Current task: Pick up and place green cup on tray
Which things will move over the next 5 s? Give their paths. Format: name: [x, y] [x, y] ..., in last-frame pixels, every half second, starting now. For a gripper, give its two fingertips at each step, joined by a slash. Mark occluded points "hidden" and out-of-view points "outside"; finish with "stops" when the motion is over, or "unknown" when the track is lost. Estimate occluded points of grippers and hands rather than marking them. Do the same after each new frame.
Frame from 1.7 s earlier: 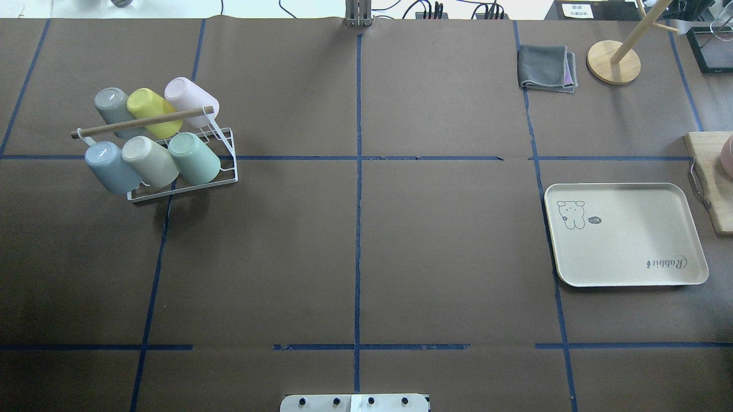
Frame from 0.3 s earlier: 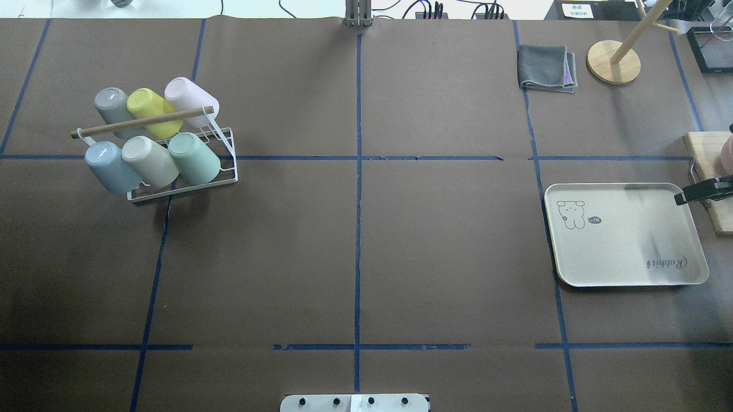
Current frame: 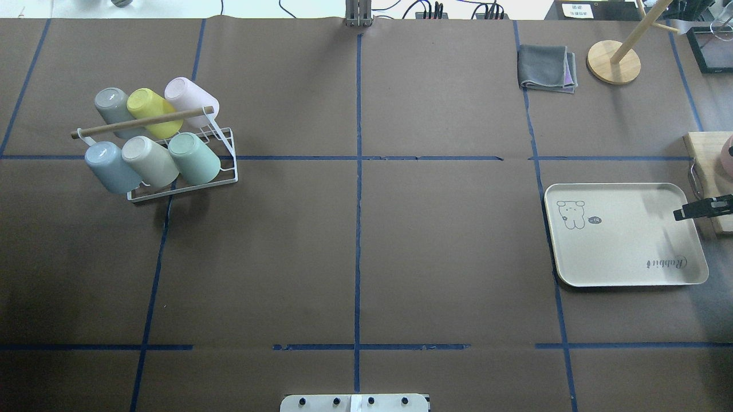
cream rabbit tray: [625, 235] [625, 235] [625, 235] [623, 240] [609, 238] [592, 224] [516, 198] [455, 191] [402, 191] [373, 211] [367, 222]
robot's right gripper: [676, 216]/[707, 213] [682, 231]/[701, 229] [681, 236]/[696, 235] [686, 235]/[689, 235] [677, 229]/[679, 229] [652, 212]/[654, 212] [587, 190]/[589, 190] [525, 177]/[527, 177] [477, 185]/[480, 185] [449, 212]/[451, 212] [435, 231]/[438, 231]

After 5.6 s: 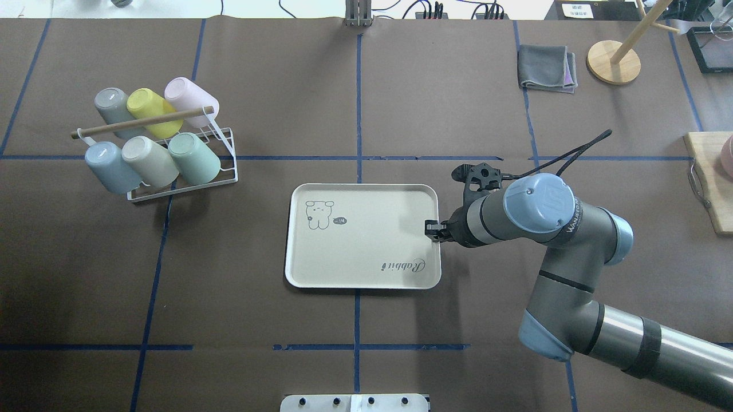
robot's right gripper: [435, 238]/[438, 238] [429, 234]/[447, 236] [451, 205]/[491, 206] [540, 172]/[583, 164] [669, 174]/[710, 156] outside outside outside outside stops

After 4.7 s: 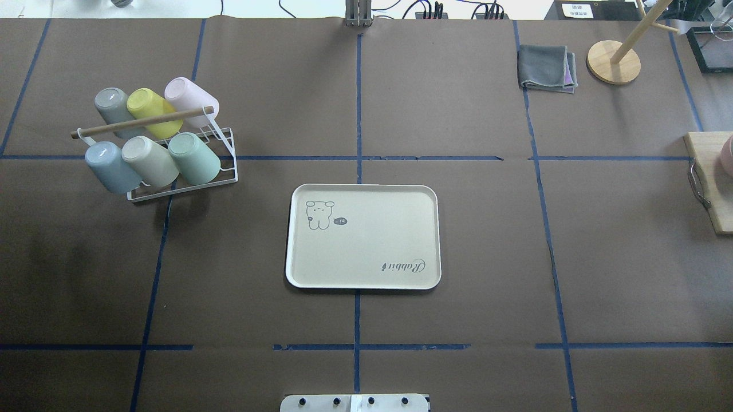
robot's left gripper: outside outside outside/[15, 63] [83, 38]/[118, 68] [127, 61]/[153, 104] [137, 92]/[147, 146] [152, 98]/[137, 151] [170, 105]/[146, 152] [196, 122]/[169, 165] [204, 131]/[176, 170] [208, 139]/[180, 175]

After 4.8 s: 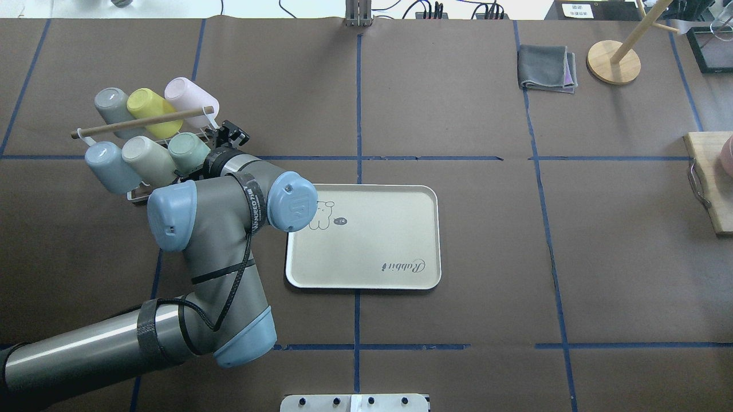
green cup: [195, 158] [195, 158] [195, 158] [191, 148] [187, 140] [185, 135] [178, 117] [166, 99] [163, 93] hidden [283, 119]
robot's left gripper: [208, 137]/[180, 174] [209, 144]/[182, 180] [213, 149]/[186, 183] [215, 143]/[190, 176] [209, 138]/[190, 163] [206, 133]/[191, 155] [205, 121]/[190, 144] [197, 94]/[181, 121] [208, 96]/[198, 128] [248, 106]/[255, 139] [272, 99]/[294, 127]

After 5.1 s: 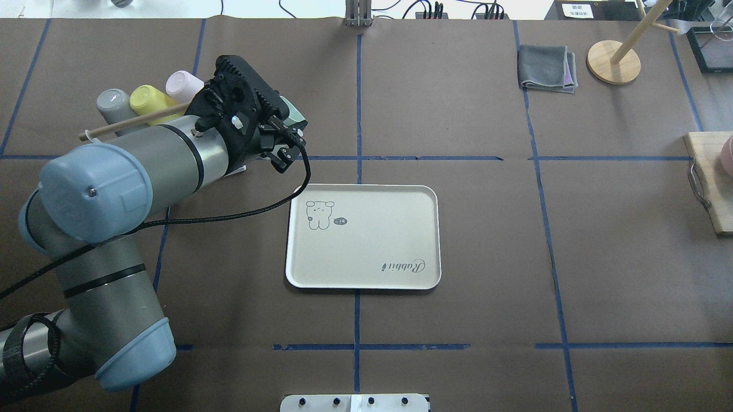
green cup: [283, 119] [308, 125] [316, 141] [328, 172] [346, 199] [359, 209] stops
robot's left gripper: [276, 97]/[301, 124] [296, 97]/[324, 113] [305, 107]/[332, 122] [318, 154]/[340, 176] [341, 185]/[362, 210] [354, 190]/[376, 215] [356, 194]/[377, 221] [349, 198]/[371, 227] stops

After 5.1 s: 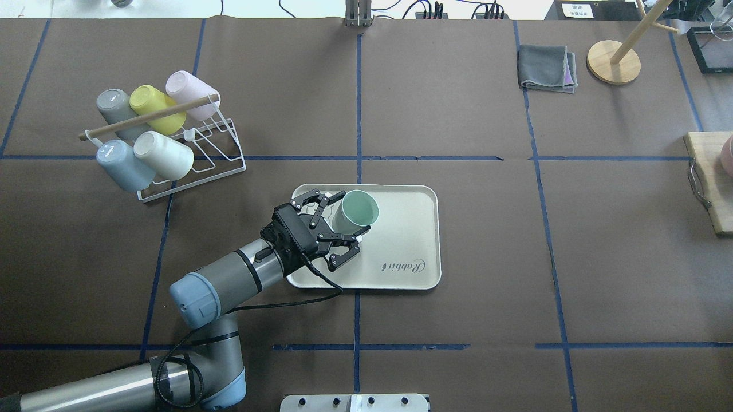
green cup: [356, 213] [342, 219] stops
robot's left gripper: [345, 195]/[368, 226] [343, 195]/[367, 228] [343, 188]/[369, 224] [339, 144]/[368, 187] [302, 102]/[330, 149] [201, 62]/[226, 106] [72, 21]/[99, 65] outside outside outside outside

